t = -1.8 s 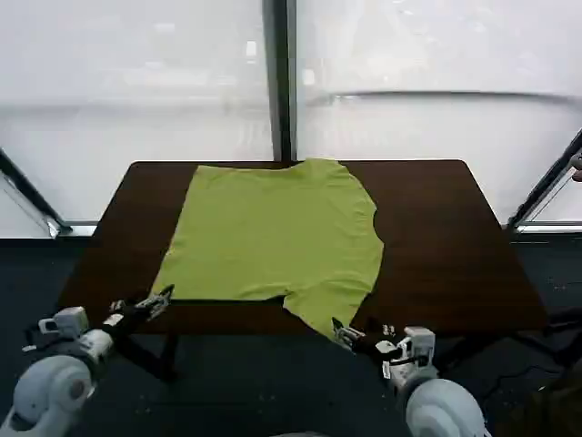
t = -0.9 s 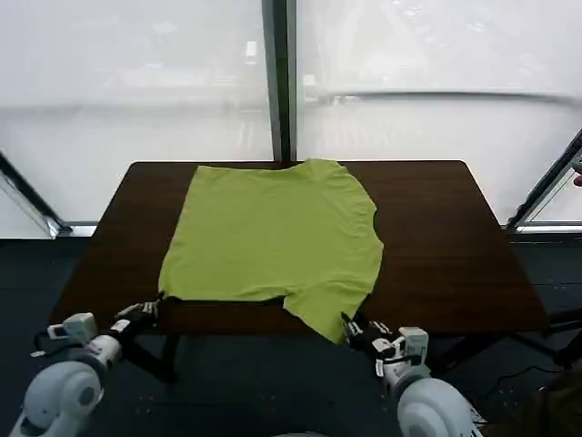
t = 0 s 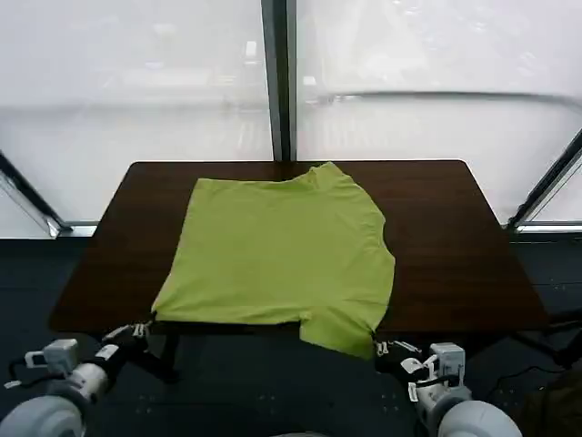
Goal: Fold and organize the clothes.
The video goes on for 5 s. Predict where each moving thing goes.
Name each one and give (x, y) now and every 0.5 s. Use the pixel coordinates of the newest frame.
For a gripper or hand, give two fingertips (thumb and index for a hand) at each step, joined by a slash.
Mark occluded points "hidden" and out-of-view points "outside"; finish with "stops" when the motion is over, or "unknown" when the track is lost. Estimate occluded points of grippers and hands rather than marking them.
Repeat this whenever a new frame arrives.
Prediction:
lime green T-shirt: (284, 257) (286, 249) (286, 241) (286, 233) (286, 225) (286, 224) (286, 224) (286, 224) (286, 228) (289, 239) (288, 249)
left gripper: (156, 312)/(153, 314) (161, 283)/(158, 286) (164, 268)/(162, 271) (167, 253)/(165, 256) (170, 239)/(168, 241) (180, 242)/(155, 244) (186, 252)/(159, 256) (186, 261)/(170, 265) (178, 269)/(176, 271) (172, 281)/(169, 283) (166, 295)/(164, 298)
right gripper: (372, 334)/(375, 335) (376, 295)/(380, 296) (374, 273)/(377, 273) (372, 250)/(375, 251) (369, 228)/(372, 229) (357, 234)/(383, 230) (359, 253)/(390, 246) (366, 266)/(390, 260) (378, 271)/(388, 270) (390, 285)/(395, 284) (395, 298)/(397, 298)
human hand: outside outside outside outside (567, 151)/(576, 160) (570, 154)/(579, 160) (570, 161)/(579, 166) (570, 166)/(579, 170) (573, 167)/(580, 170) outside outside

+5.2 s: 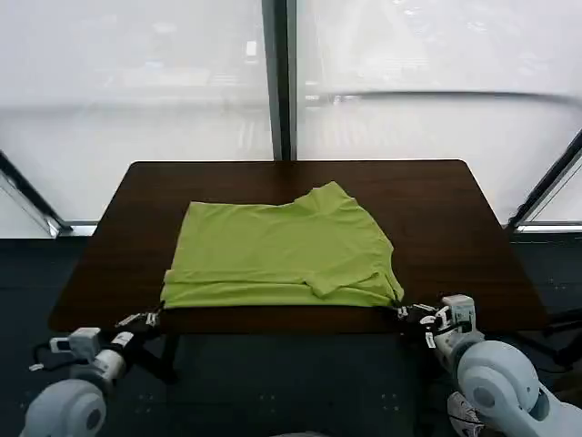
left gripper: (165, 302)/(162, 305) (170, 298)/(135, 297) (179, 235)/(151, 238) (192, 217)/(170, 221) (206, 199)/(189, 205) (206, 200)/(190, 206) (205, 201)/(192, 207) (197, 204)/(195, 207) (194, 199)/(192, 202) (189, 200)/(187, 203) (183, 209)/(181, 212)
right gripper: (392, 302)/(395, 302) (376, 299)/(411, 293) (375, 221)/(407, 218) (360, 209)/(381, 205) (345, 197)/(356, 192) (340, 198)/(353, 194) (337, 200)/(350, 195) (345, 200)/(347, 198) (346, 195)/(349, 193) (352, 191)/(355, 191) (364, 196)/(366, 196)
human hand: outside outside (567, 130)/(577, 135) (557, 130)/(567, 135) (547, 130)/(557, 135) (545, 130)/(556, 135) (544, 130)/(555, 136) (544, 130)/(555, 136) (553, 126)/(564, 132) (561, 125)/(572, 131) outside

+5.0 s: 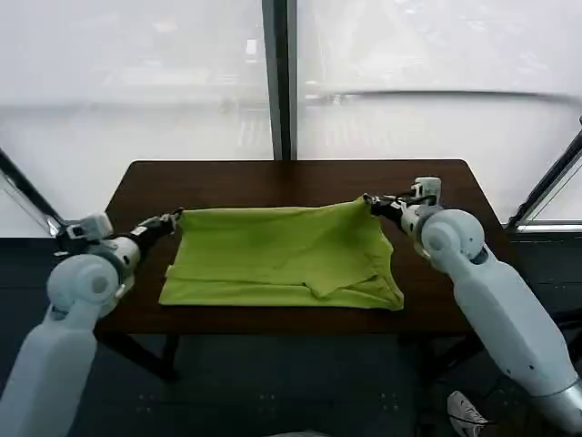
lime green T-shirt: (284, 258) (283, 272) (283, 274) (283, 275) (283, 275) (283, 275) (283, 275) (283, 275) (285, 273) stops
left gripper: (183, 209)/(181, 212) (179, 239)/(177, 242) (170, 267)/(168, 269) (171, 270)/(149, 277) (184, 246)/(159, 253) (193, 240)/(168, 247) (197, 237)/(176, 245) (189, 239)/(183, 243) (182, 239)/(180, 242) (185, 236)/(177, 240) (193, 235)/(181, 239)
right gripper: (364, 196)/(366, 196) (371, 237)/(374, 236) (371, 264)/(374, 263) (361, 267)/(381, 261) (366, 245)/(397, 239) (369, 241)/(399, 238) (370, 242)/(393, 239) (377, 241)/(384, 239) (384, 240)/(388, 239) stops
human hand: outside (578, 158)/(580, 162) (578, 169)/(580, 171) (576, 159)/(580, 163) (572, 151)/(579, 155) (567, 153)/(578, 160) stops

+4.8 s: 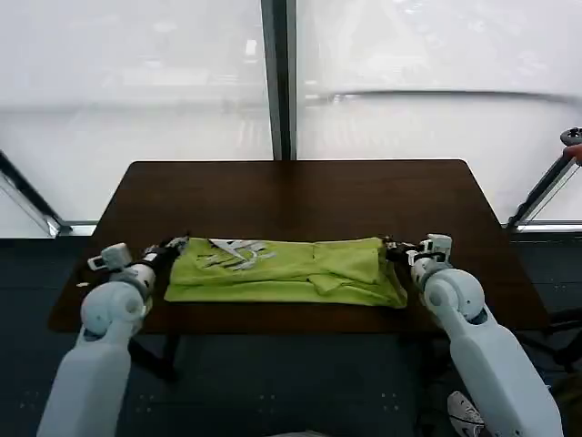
lime green T-shirt: (286, 271) (286, 271) (281, 269) (280, 269) (280, 269) (280, 269) (280, 269) (280, 269) (267, 268) (213, 265) (208, 263)
left gripper: (190, 233)/(174, 239) (198, 239)/(191, 240) (185, 237)/(183, 239) (184, 235)/(167, 241) (179, 242)/(155, 248) (178, 257)/(158, 262) (189, 261)/(170, 267) (196, 259)/(180, 267) (177, 262)/(173, 265) (118, 250)/(114, 254) (141, 241)/(138, 245)
right gripper: (383, 240)/(387, 239) (382, 239)/(386, 239) (383, 239)/(387, 238) (371, 222)/(393, 217) (374, 216)/(407, 207) (387, 224)/(422, 212) (387, 226)/(422, 213) (388, 227)/(422, 213) (387, 222)/(423, 210) (382, 214)/(419, 206) (385, 215)/(422, 209)
human hand: (564, 151)/(576, 158) (567, 156)/(577, 162) (562, 154)/(574, 161) (565, 149)/(575, 157) (566, 148)/(568, 158) (566, 151)/(560, 164) (570, 154)/(565, 166) (571, 153)/(566, 166) (572, 149)/(569, 162) (565, 142)/(574, 151) outside

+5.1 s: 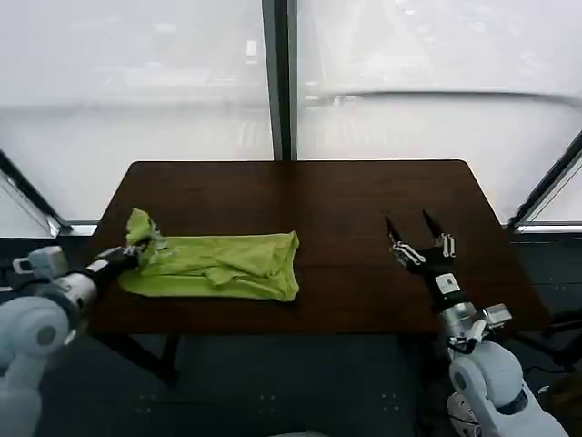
lime green T-shirt: (209, 263) (234, 263) (241, 264) (244, 264) (244, 265) (243, 266) (243, 266) (248, 264) (254, 263) (258, 262) (260, 262)
left gripper: (150, 239)/(146, 243) (228, 242)/(225, 245) (256, 245)/(252, 247) (269, 245)/(260, 246) (262, 238)/(240, 235) (255, 230)/(220, 223) (230, 229)/(194, 223) (219, 230)/(184, 225) (218, 234)/(184, 231) (218, 240)/(188, 240) (218, 240)/(191, 243)
right gripper: (386, 216)/(423, 210) (396, 233)/(433, 229) (398, 234)/(435, 230) (387, 235)/(423, 230) (358, 239)/(393, 228) (329, 242)/(363, 227) (287, 251)/(319, 228) (287, 243)/(318, 226) (305, 240)/(337, 229) (315, 259)/(348, 242) (325, 268)/(360, 252)

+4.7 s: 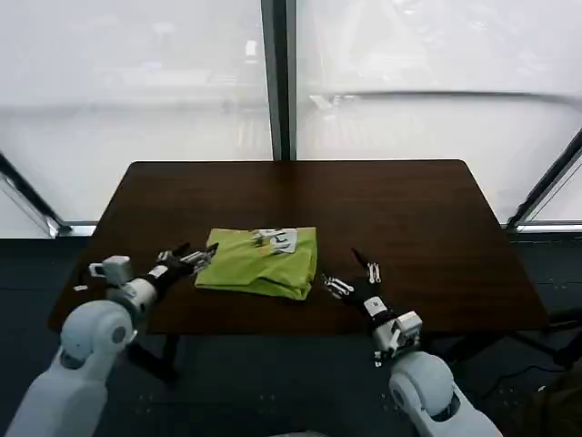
lime green T-shirt: (260, 262) (260, 262) (260, 262) (260, 262) (260, 262) (260, 262) (257, 262) (214, 257) (144, 251) (149, 260) (178, 267)
left gripper: (218, 243)/(190, 243) (218, 238)/(191, 243) (220, 235)/(194, 244) (223, 236)/(198, 245) (225, 238)/(199, 247) (221, 240)/(205, 246) (214, 242)/(206, 246) (170, 231)/(166, 234) (103, 210)/(97, 213) (182, 228)/(176, 231) (257, 237)/(231, 237)
right gripper: (319, 267)/(353, 248) (329, 269)/(364, 254) (334, 269)/(371, 257) (333, 266)/(370, 254) (332, 265)/(369, 253) (331, 263)/(369, 251) (331, 261)/(369, 250) (328, 256)/(366, 246) (323, 250)/(359, 241) (333, 252)/(371, 244) (322, 261)/(359, 253)

